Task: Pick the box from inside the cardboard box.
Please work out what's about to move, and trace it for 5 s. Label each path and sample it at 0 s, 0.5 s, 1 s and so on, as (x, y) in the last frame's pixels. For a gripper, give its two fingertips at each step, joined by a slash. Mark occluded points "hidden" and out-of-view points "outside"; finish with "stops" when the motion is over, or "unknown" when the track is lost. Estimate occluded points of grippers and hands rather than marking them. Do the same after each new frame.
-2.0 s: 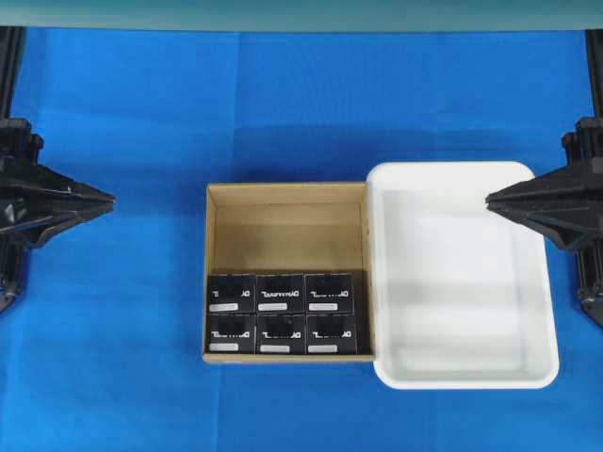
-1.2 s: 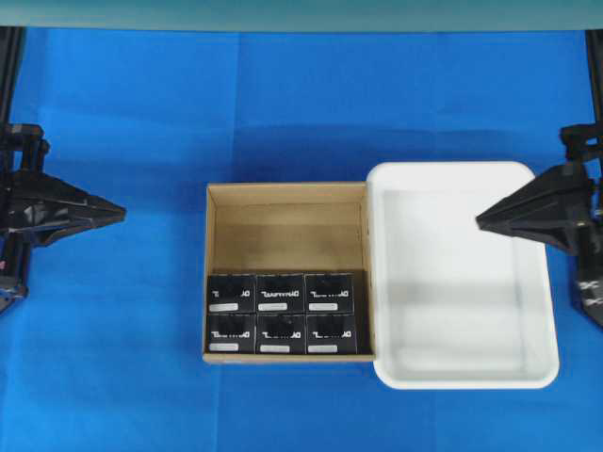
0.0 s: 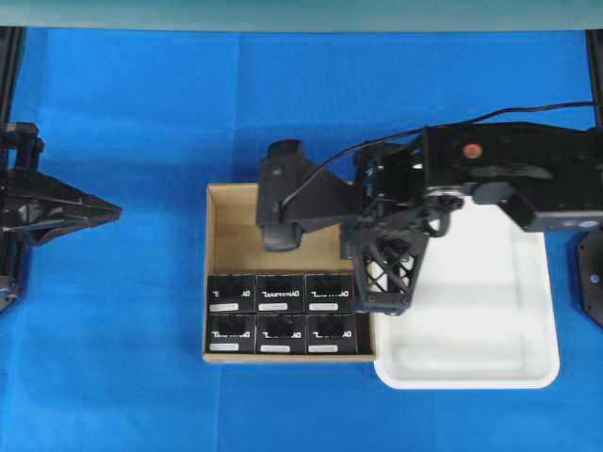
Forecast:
small black box with white label: (329, 294) (329, 294) (329, 294) (329, 294) (329, 294) (329, 288) (327, 266) (326, 249) stops
robot's right gripper: (348, 255)/(348, 254) (337, 270)/(337, 235) (323, 293)/(324, 228) (318, 315)/(318, 252) (321, 315)/(319, 253) (321, 305)/(320, 243) (320, 280)/(320, 220) (320, 263)/(322, 204) (317, 258)/(319, 197) (324, 211)/(322, 136) (329, 206)/(326, 129)

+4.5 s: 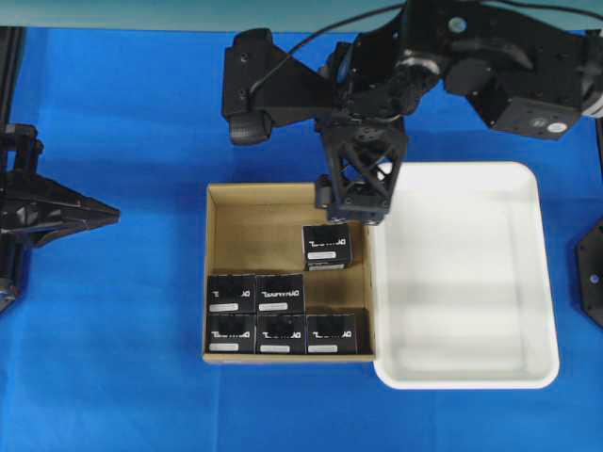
small black box with white label: (326, 247) (326, 247) (326, 247) (326, 247) (326, 247) (326, 247) (329, 229) (333, 188) (341, 154) (402, 145) (433, 176)
robot's left gripper: (95, 203)/(95, 203) (95, 207)/(95, 207) (94, 208)/(94, 208) (94, 208)/(94, 208) (96, 208)/(96, 208) (96, 209)/(96, 209) (96, 208)/(96, 208) (94, 208)/(94, 208) (86, 204)/(86, 204) (84, 210)/(84, 210) (84, 210)/(84, 210)
robot's right gripper: (323, 211)/(321, 136) (329, 206)/(326, 129) (323, 240)/(318, 173) (326, 270)/(318, 208) (323, 275)/(316, 216) (322, 281)/(315, 223) (324, 273)/(319, 237) (319, 226)/(316, 185) (341, 171)/(337, 120) (390, 171)/(388, 121) (431, 203)/(427, 160)

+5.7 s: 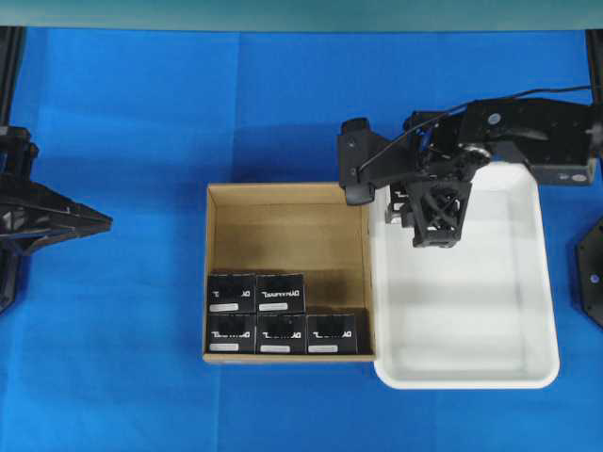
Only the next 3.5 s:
robot's right gripper: (406, 223)/(402, 186) (405, 223)/(401, 187) (403, 236)/(401, 181) (404, 233)/(403, 178) (434, 200)/(434, 136) (459, 182)/(462, 112) (476, 170)/(486, 95) (479, 176)/(488, 102)

